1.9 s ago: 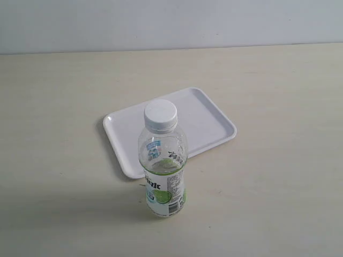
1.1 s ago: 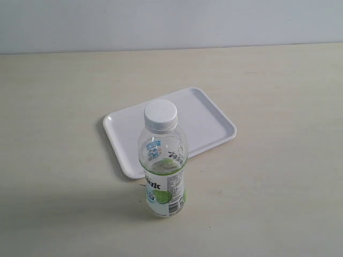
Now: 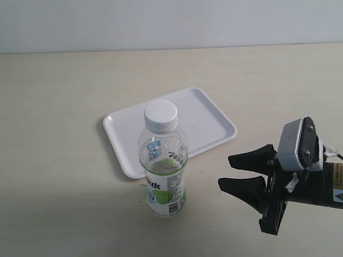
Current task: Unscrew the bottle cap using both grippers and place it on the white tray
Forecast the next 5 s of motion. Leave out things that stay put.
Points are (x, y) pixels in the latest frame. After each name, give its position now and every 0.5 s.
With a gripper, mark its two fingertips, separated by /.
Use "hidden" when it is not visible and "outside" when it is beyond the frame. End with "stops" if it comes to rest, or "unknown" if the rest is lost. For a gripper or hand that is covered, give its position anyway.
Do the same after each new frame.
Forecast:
robot's right gripper: (218, 184)/(230, 162) (213, 176)/(226, 148) (197, 184)/(212, 150) (189, 185)/(205, 152) (187, 179)/(204, 146) (184, 176)/(201, 141) (182, 179)/(199, 143) (181, 184)/(200, 145) (181, 182)/(201, 144) (178, 190)/(195, 147) (177, 187)/(193, 145)

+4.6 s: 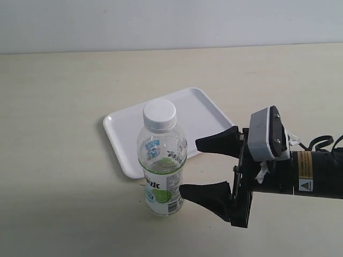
clear plastic bottle with lime label: (162, 162) (162, 162) (162, 162) (162, 162) (162, 162) (162, 162) (162, 162) (162, 162) (162, 162) (162, 157) (165, 148)
white bottle cap: (160, 114) (160, 114) (160, 114) (160, 114) (160, 113) (160, 113) (159, 113) (159, 113) (159, 113) (160, 107) (163, 99)
robot's right gripper: (178, 189)/(195, 147) (177, 185)/(193, 143) (166, 202)/(184, 157) (162, 196)/(183, 150) (160, 191)/(181, 145) (157, 187)/(177, 140) (159, 191)/(178, 145) (158, 191)/(178, 145) (159, 193)/(177, 146) (159, 185)/(180, 140) (163, 176)/(189, 137)

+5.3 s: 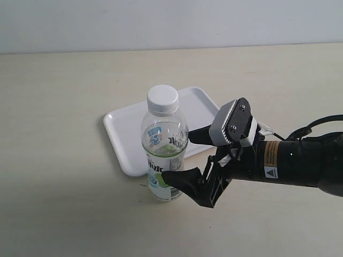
robot's right gripper: (163, 175)/(189, 138) (161, 174)/(190, 144) (162, 182)/(187, 141) (156, 183)/(177, 136) (153, 182)/(174, 135) (151, 189)/(169, 139) (144, 189)/(163, 136) (143, 184)/(164, 133) (146, 179)/(169, 131) (147, 180)/(171, 137) (147, 180)/(171, 137)

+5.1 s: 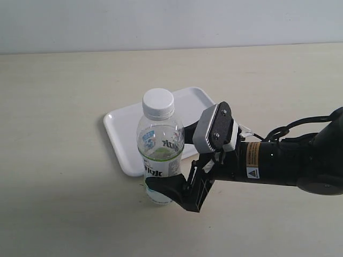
clear plastic bottle with lime label: (161, 151) (163, 144) stops
white bottle cap: (158, 102) (162, 94) (163, 91) stops
robot's left gripper: outside outside outside outside outside outside outside outside outside (73, 37)/(73, 38) (100, 45)/(100, 45)
robot's right gripper: (147, 180)/(171, 138) (152, 170)/(167, 145) (151, 169)/(167, 145) stops

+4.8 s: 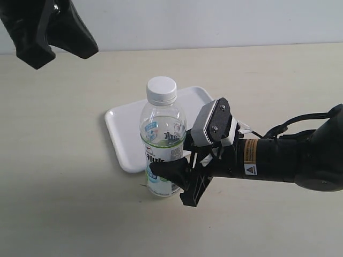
clear plastic bottle with lime label: (163, 141) (163, 141) (163, 141) (163, 141) (163, 140) (162, 139) (160, 139) (158, 141) stops
white bottle cap: (162, 89) (162, 89) (162, 89) (162, 89) (162, 87) (158, 84) (153, 83) (149, 92) (146, 98) stops
robot's left gripper: (91, 52)/(91, 52) (106, 11)/(119, 28) (151, 37)/(169, 66) (147, 61)/(170, 91) (148, 71)/(171, 99) (162, 73)/(164, 75) (149, 49)/(174, 80) (139, 35)/(158, 71) (133, 24)/(142, 65) (120, 46)/(124, 90) (138, 69)/(141, 110)

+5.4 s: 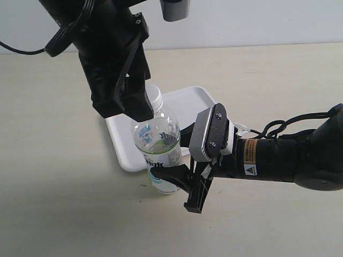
white bottle cap: (146, 98) (146, 98) (146, 98) (146, 98) (147, 99) (149, 100) (153, 101) stops
robot's left gripper: (144, 79)/(147, 118) (144, 80)/(147, 119) (146, 88)/(150, 124) (146, 90)/(150, 116) (145, 91)/(153, 116) (142, 97)/(164, 112) (144, 100)/(170, 112) (153, 54)/(186, 77) (169, 17)/(163, 66) (152, 33)/(138, 80) (161, 58)/(144, 105)

